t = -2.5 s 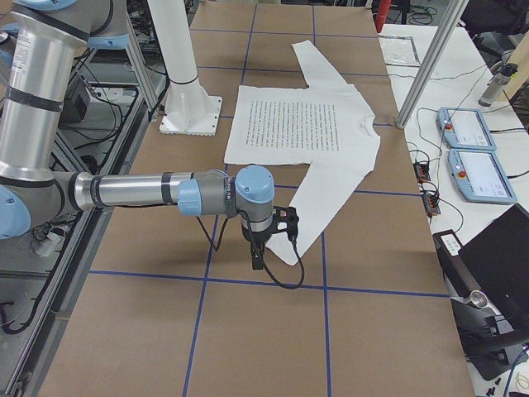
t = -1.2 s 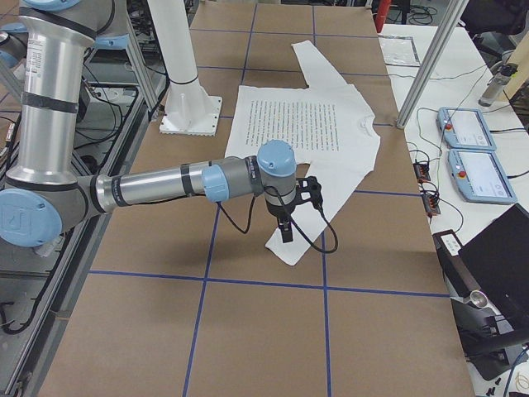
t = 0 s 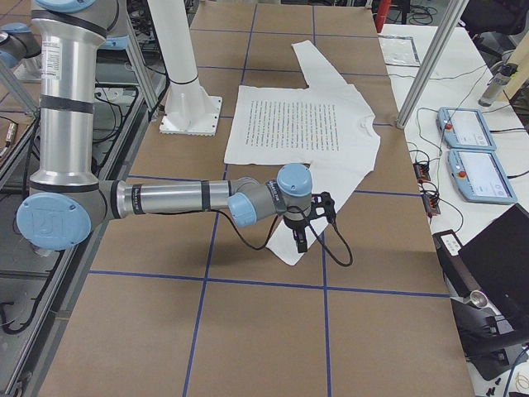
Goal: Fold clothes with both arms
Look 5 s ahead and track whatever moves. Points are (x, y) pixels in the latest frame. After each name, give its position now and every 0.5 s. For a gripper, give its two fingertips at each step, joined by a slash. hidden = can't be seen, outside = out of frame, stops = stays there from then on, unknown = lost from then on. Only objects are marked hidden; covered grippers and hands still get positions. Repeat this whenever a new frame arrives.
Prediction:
white long-sleeve printed shirt: (312, 139) (312, 139) (312, 139) (312, 139) (312, 139) (312, 139) (312, 139) (312, 135) (311, 131) (310, 127) (308, 124)
robot's right gripper: (295, 223)/(301, 248) (297, 234)/(299, 256) (293, 246)/(294, 264) (291, 252)/(292, 268) (290, 254)/(291, 269) (291, 255)/(292, 267) (292, 259)/(292, 262) (297, 252)/(297, 252) (307, 208)/(307, 208) (323, 141)/(323, 141) (331, 90)/(331, 90)

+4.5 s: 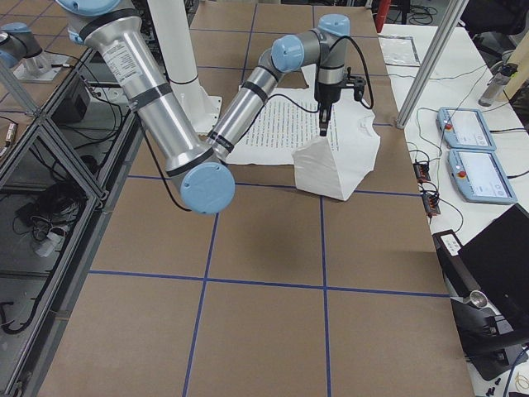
robot's left gripper: outside outside outside outside outside outside outside (308, 6)/(303, 13) (297, 23)/(293, 30) (292, 33)/(288, 40) (293, 39)/(288, 46)
robot's right gripper: (323, 139)/(323, 139) (332, 88)/(332, 88) (335, 70)/(335, 70) (323, 79)/(323, 79) (323, 77)/(323, 77) (330, 66)/(329, 72) (340, 62)/(339, 74) (346, 90)/(350, 103) (338, 129)/(346, 145) (328, 139)/(337, 156) (327, 138)/(336, 155)

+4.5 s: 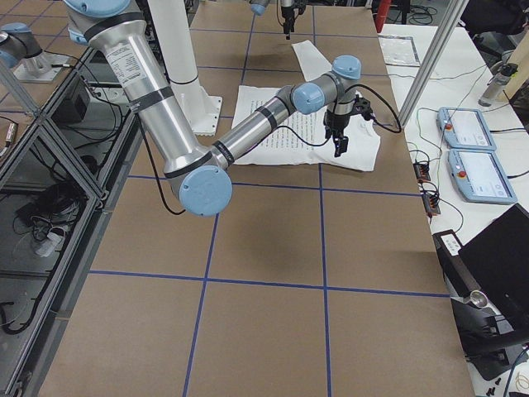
robot's left gripper: (292, 33)/(288, 40) (293, 39)/(288, 46) (294, 41)/(289, 48) (294, 45)/(292, 49) (294, 45)/(291, 49) (293, 46)/(292, 48) (294, 47)/(294, 47) (303, 42)/(303, 42) (317, 34)/(317, 34) (327, 34)/(327, 34) (332, 49)/(332, 49)

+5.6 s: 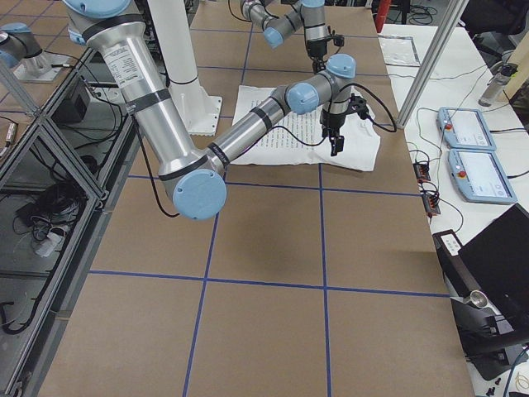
robot's left gripper: (320, 90)/(320, 90) (305, 113)/(305, 113) (299, 109)/(300, 115) (311, 71)/(308, 78) (322, 46)/(316, 53) (322, 42)/(315, 49) stops
robot's right gripper: (325, 138)/(333, 155) (324, 138)/(333, 156) (324, 134)/(332, 151) (320, 116)/(325, 132) (321, 102)/(324, 113) (315, 107)/(320, 116) (309, 115)/(315, 121) (308, 118)/(313, 124) (307, 120)/(312, 125) (309, 122)/(310, 123) (315, 123)/(315, 123)

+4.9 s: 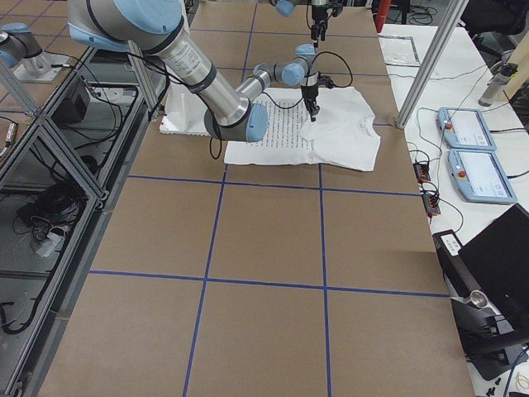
robot's left gripper: (322, 42)/(315, 49) (322, 42)/(315, 49) (321, 42)/(315, 48) (321, 42)/(315, 48) (315, 44)/(312, 50) (289, 55)/(287, 61) (262, 68)/(262, 73) (247, 78)/(248, 83) (245, 86)/(247, 89) stops
robot's right gripper: (313, 122)/(313, 122) (325, 135)/(325, 135) (332, 145)/(332, 145) (333, 147)/(334, 148) (324, 133)/(331, 144) (293, 132)/(296, 148) (262, 136)/(261, 153) (250, 138)/(249, 156) stops

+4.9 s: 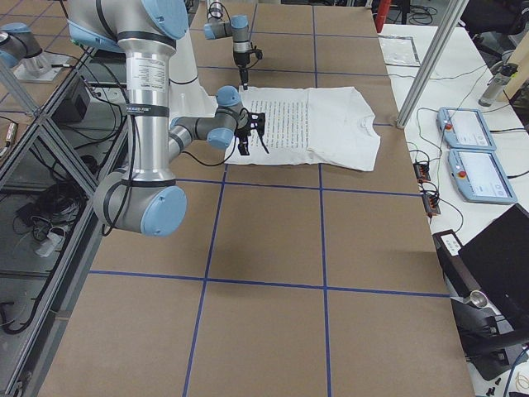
robot's right gripper: (249, 137)/(248, 155) (249, 137)/(248, 155) (247, 142)/(242, 159) (241, 143)/(231, 159) (238, 150)/(228, 163) (235, 153)/(225, 165) (233, 153)/(222, 166) (231, 155)/(221, 167) (231, 155)/(221, 166) (229, 156)/(224, 162) (227, 156)/(227, 157)

